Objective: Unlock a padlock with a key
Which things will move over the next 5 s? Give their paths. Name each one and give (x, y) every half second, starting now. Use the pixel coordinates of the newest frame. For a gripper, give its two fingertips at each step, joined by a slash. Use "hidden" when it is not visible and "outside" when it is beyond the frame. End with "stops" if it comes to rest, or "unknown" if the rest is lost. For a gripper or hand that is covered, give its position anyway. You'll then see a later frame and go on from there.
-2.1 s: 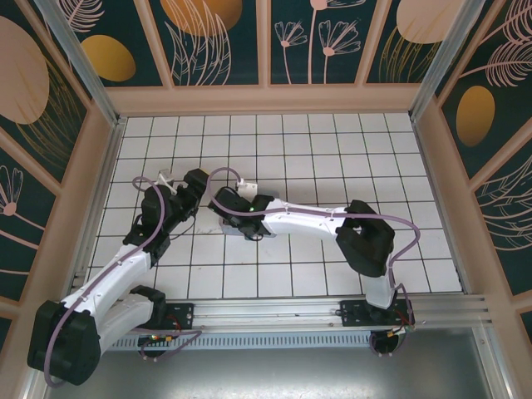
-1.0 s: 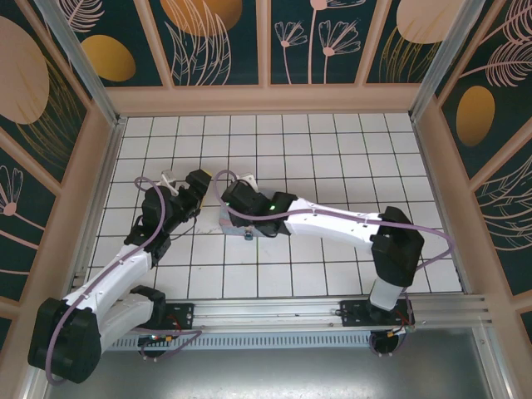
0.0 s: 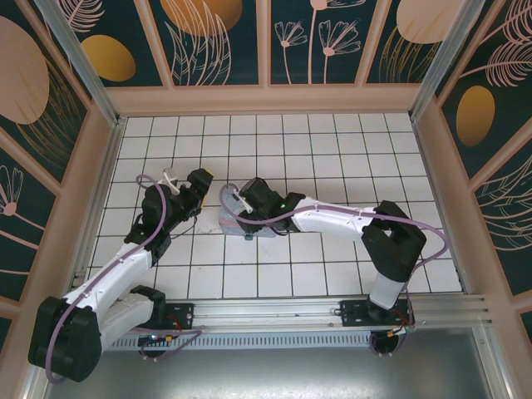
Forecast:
robot's left gripper: (205, 189)/(210, 171) (205, 189)/(210, 171) (205, 189)/(211, 172) (210, 194)/(216, 177) (211, 198)/(217, 181) (213, 199)/(219, 182) (224, 201)/(230, 185) stops
robot's right gripper: (242, 219)/(250, 212) (238, 215)/(242, 211) (237, 212)/(237, 212) (242, 208)/(242, 208) (245, 210)/(245, 210) (283, 221)/(283, 221) (291, 248)/(291, 248) (288, 239)/(301, 240) (282, 239)/(298, 239) (280, 247)/(289, 246) (285, 241)/(285, 241)

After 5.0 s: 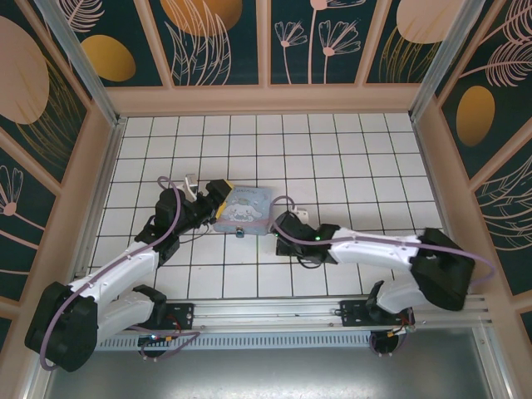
robot's right gripper: (284, 241)/(284, 241) (286, 248)/(288, 248) (292, 232)/(307, 236) (288, 243)/(305, 242) (286, 245)/(301, 242) (283, 247)/(297, 242) (283, 247)/(293, 245) (280, 252)/(294, 248) (284, 255)/(294, 252) (285, 254)/(285, 254) (290, 240)/(291, 240)

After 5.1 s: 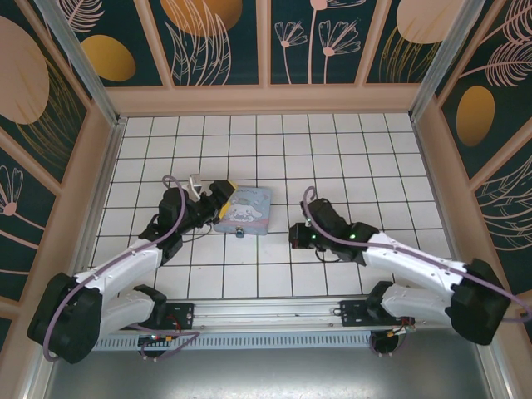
small silver keys on ring: hidden (282, 214) (279, 212) (277, 210) (277, 210) (276, 207) (273, 199) (261, 191) (251, 183) (249, 181) (247, 181)
robot's left gripper: (229, 200)/(235, 184) (251, 193)/(253, 180) (268, 191)/(270, 182) (276, 198)/(281, 190) (277, 202)/(283, 196) (281, 199)/(281, 199) (275, 188)/(275, 187) (260, 176)/(261, 176) (246, 170)/(246, 170) stops
robot's right gripper: (290, 233)/(290, 233) (282, 217)/(282, 217) (279, 213)/(279, 213) (278, 214)/(278, 214) (278, 214)/(278, 214) (278, 215)/(278, 215) (291, 204)/(299, 205) (289, 190)/(293, 190) (263, 179)/(267, 180) (254, 180)/(256, 181) (249, 178)/(250, 178)

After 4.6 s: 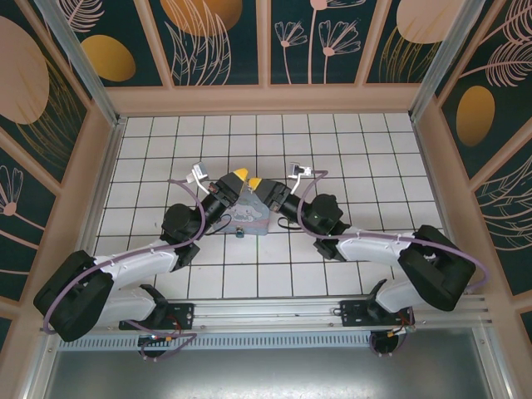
small silver keys on ring: (249, 181) (247, 180) (246, 181) (246, 184) (253, 187) (268, 186) (263, 187) (255, 192) (253, 196) stops
robot's left gripper: (244, 168)/(244, 168) (244, 169)/(244, 169) (243, 169)/(243, 169) (243, 174)/(243, 173) (239, 177)/(239, 173) (232, 189)/(240, 179) (226, 237)/(240, 232) (228, 234)/(243, 231) (230, 229)/(244, 230) (242, 227)/(255, 229) (250, 227)/(261, 228)
robot's right gripper: (252, 179)/(254, 180) (249, 178)/(250, 178) (247, 180)/(248, 181) (250, 185)/(250, 185) (255, 185)/(255, 185) (271, 185)/(271, 185) (264, 186)/(264, 186) (255, 190)/(256, 190) (255, 195)/(255, 195) stops

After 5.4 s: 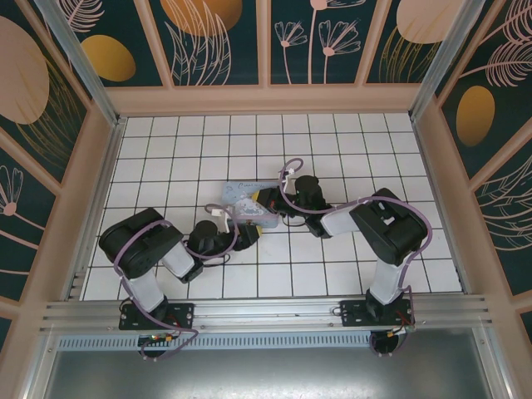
blue cartoon tin box: (250, 204) (252, 202) (252, 199) (252, 199) (252, 198) (252, 197) (258, 202) (263, 203) (266, 204) stops
small silver keys on ring: (251, 196) (251, 196) (251, 197) (251, 197) (251, 196) (255, 199) (278, 215) (290, 231) (282, 228) (277, 226) (275, 224)
robot's left gripper: (252, 228)/(261, 227) (257, 221)/(266, 219) (253, 224)/(264, 221) (256, 221)/(265, 218) (258, 219)/(263, 218) (261, 219)/(263, 219) (264, 222)/(266, 221) stops
robot's right gripper: (254, 195)/(254, 195) (253, 196)/(253, 196) (253, 196)/(253, 197) (253, 197)/(253, 197) (252, 195)/(253, 195) (253, 191)/(253, 191) (284, 220)/(284, 220) (293, 231)/(293, 231) (284, 228)/(284, 228) (280, 226)/(280, 226) (278, 223)/(278, 223)

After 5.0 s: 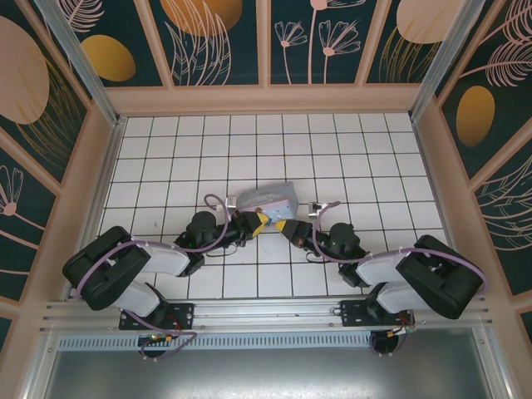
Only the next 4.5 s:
blue cartoon tin box: (268, 205) (267, 204) (263, 200) (260, 197) (258, 196) (254, 197) (252, 196) (251, 190) (252, 183) (254, 181)
small blue padlock: (266, 219) (265, 219) (263, 214) (261, 212) (260, 213) (256, 215) (255, 214) (253, 210) stops
small silver keys on ring: (275, 224) (273, 222) (270, 217) (268, 214) (267, 214) (265, 216) (262, 214) (261, 210) stops
robot's left gripper: (267, 219)/(267, 217) (266, 219)/(267, 217) (265, 214)/(265, 212) (261, 209)/(261, 207) (260, 210)/(260, 208) (257, 214)/(257, 213) (255, 212)/(255, 211) (254, 207)/(254, 206) stops
robot's right gripper: (278, 223)/(278, 223) (275, 222)/(275, 222) (274, 217)/(274, 217) (272, 212)/(272, 212) (271, 213)/(271, 213) (267, 217)/(267, 217) (265, 215)/(265, 215) (264, 210)/(264, 210) stops

